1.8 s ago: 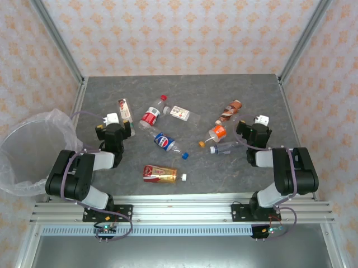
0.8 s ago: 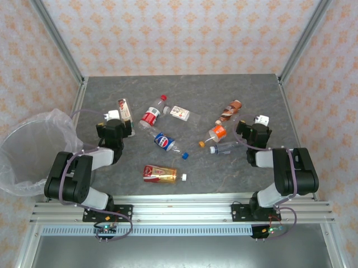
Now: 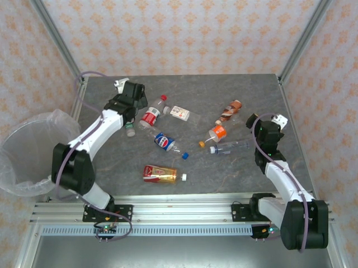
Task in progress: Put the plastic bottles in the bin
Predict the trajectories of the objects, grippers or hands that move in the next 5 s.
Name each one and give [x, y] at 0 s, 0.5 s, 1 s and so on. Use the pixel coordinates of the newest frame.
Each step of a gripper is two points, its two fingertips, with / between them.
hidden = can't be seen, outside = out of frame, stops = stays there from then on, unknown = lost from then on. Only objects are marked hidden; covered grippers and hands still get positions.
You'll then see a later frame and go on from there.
clear bottle with green and white label: [126, 117] [126, 117] [126, 117] [127, 117] [129, 114] [127, 104] [91, 106] hidden hidden hidden hidden
bin with clear plastic liner: [44, 155] [44, 155] [44, 155] [44, 155] [44, 155] [44, 155] [44, 155] [44, 155] [44, 155] [53, 151] [55, 148]
robot's left gripper: [118, 103]/[138, 97] [115, 115]/[133, 110] [117, 114]/[134, 108] [121, 114]/[132, 110] [124, 111]/[133, 108] [119, 91]/[130, 87] [78, 85]/[90, 79] [24, 111]/[35, 100] [24, 136]/[31, 124] [49, 137]/[55, 126] [51, 140]/[59, 122]
robot's right gripper: [257, 116]/[274, 128] [250, 117]/[266, 129] [248, 118]/[264, 129] [246, 114]/[261, 126] [239, 113]/[255, 124] [230, 106]/[246, 115] [225, 98]/[241, 106] stops

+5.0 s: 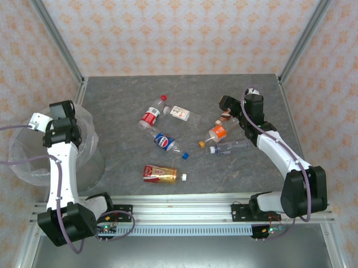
bluish clear bottle with white cap: [230, 147] [230, 147] [230, 147] [230, 147] [230, 147] [230, 147] [230, 147] [235, 149] [226, 139] [217, 130] [207, 124]
robot's left gripper: [51, 140]/[59, 122] [47, 130]/[59, 107] [73, 103]/[93, 87] [118, 99]/[143, 98] [133, 104]/[155, 102] [131, 106]/[153, 103] [132, 104]/[154, 102] [137, 104]/[158, 103] [148, 106]/[166, 104] [168, 112]/[185, 113] [187, 117]/[201, 123]
robot's right gripper: [225, 99]/[241, 107] [225, 100]/[242, 108] [226, 105]/[243, 112] [228, 116]/[247, 122] [242, 127]/[255, 142] [241, 136]/[246, 152] [242, 141]/[244, 153] [248, 141]/[251, 150] [251, 127]/[255, 135] [230, 112]/[235, 118] [213, 102]/[219, 107]

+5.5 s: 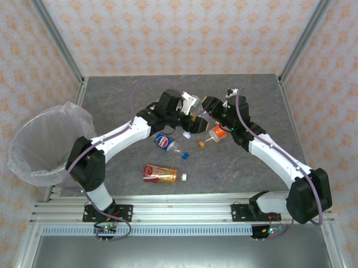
bluish clear bottle with white cap: [198, 120] [198, 119] [194, 116] [185, 108] [161, 99] [114, 97] [62, 97] [48, 122] [54, 130] hidden hidden
robot's left gripper: [197, 119]/[208, 125] [198, 120]/[205, 124] [195, 117]/[203, 121] [184, 111]/[192, 114] [156, 99]/[166, 100] [113, 88]/[125, 87] [54, 103]/[65, 97] [42, 132]/[51, 123] [52, 141]/[61, 128] [52, 144]/[65, 125] [53, 139]/[68, 117]
robot's right gripper: [205, 100]/[210, 105] [204, 99]/[209, 104] [203, 94]/[214, 105] [228, 101]/[240, 115] [233, 111]/[245, 126] [230, 107]/[242, 121] [229, 108]/[241, 121] [226, 103]/[238, 116] [222, 102]/[235, 115] stops

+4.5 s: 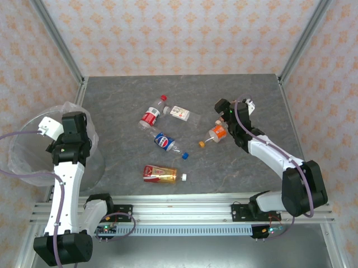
clear bottle with orange label and cap: [221, 131] [221, 131] [221, 131] [221, 131] [221, 131] [221, 131] [223, 132] [226, 134] [223, 131] [215, 124] [207, 114]
brown coffee bottle: [229, 112] [229, 112] [229, 112] [229, 112] [228, 111] [224, 109] [220, 108] [216, 107] [218, 107] stops
robot's left gripper: [52, 144]/[65, 125] [53, 138]/[68, 117] [49, 130]/[66, 109] [88, 106]/[108, 94] [110, 100]/[129, 93] [110, 101]/[129, 94] [110, 102]/[129, 95] [110, 103]/[129, 96] [118, 103]/[137, 98] [137, 105]/[155, 101] [165, 110]/[181, 112]
robot's right gripper: [222, 103]/[235, 116] [222, 104]/[236, 117] [229, 106]/[242, 121] [233, 114]/[244, 129] [230, 116]/[239, 128] [228, 118]/[235, 130] [227, 122]/[235, 134] [231, 126]/[237, 134] [226, 117]/[233, 124] [212, 109]/[219, 114] [205, 97]/[212, 102]

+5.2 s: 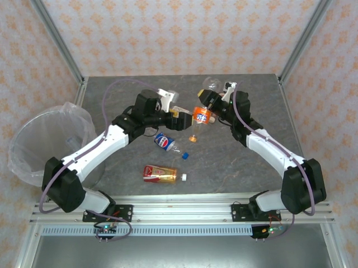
clear bottle with orange label and cap: [204, 109] [200, 108] [195, 106] [191, 104] [184, 100] [169, 96] [150, 92] [119, 83] [63, 80] [37, 103] [43, 114]
robot's left gripper: [178, 113]/[192, 118] [184, 112]/[198, 118] [189, 115]/[198, 119] [188, 115]/[198, 119] [185, 112]/[195, 116] [171, 110]/[183, 111] [149, 106]/[162, 106] [121, 96]/[136, 94] [64, 98]/[81, 90] [38, 122]/[52, 111] [45, 134]/[56, 121]
robot's right gripper: [200, 93]/[207, 97] [191, 89]/[197, 93] [187, 88]/[193, 93] [188, 87]/[195, 93] [192, 85]/[204, 95] [207, 91]/[220, 104] [206, 101]/[220, 113] stops

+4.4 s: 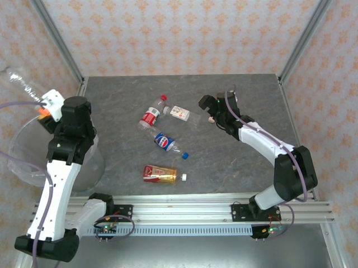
clear bottle with orange label and cap: [36, 100] [42, 112] [48, 123] [63, 130] [65, 130] stops
robot's left gripper: [44, 115]/[59, 105] [42, 132]/[53, 119] [51, 142]/[62, 127] [52, 144]/[66, 124] [57, 135]/[73, 115] [64, 122]/[79, 104] [88, 107]/[105, 95] [103, 100]/[120, 92] [117, 100]/[134, 95] [135, 104]/[152, 101] [136, 104]/[153, 101]
robot's right gripper: [204, 101]/[217, 113] [203, 102]/[217, 113] [201, 101]/[215, 112] [201, 101]/[215, 112] [201, 101]/[215, 112] [206, 102]/[221, 113] [215, 97]/[231, 107] [220, 96]/[235, 104] [218, 96]/[232, 103] [217, 96]/[228, 102] [219, 98]/[227, 102]

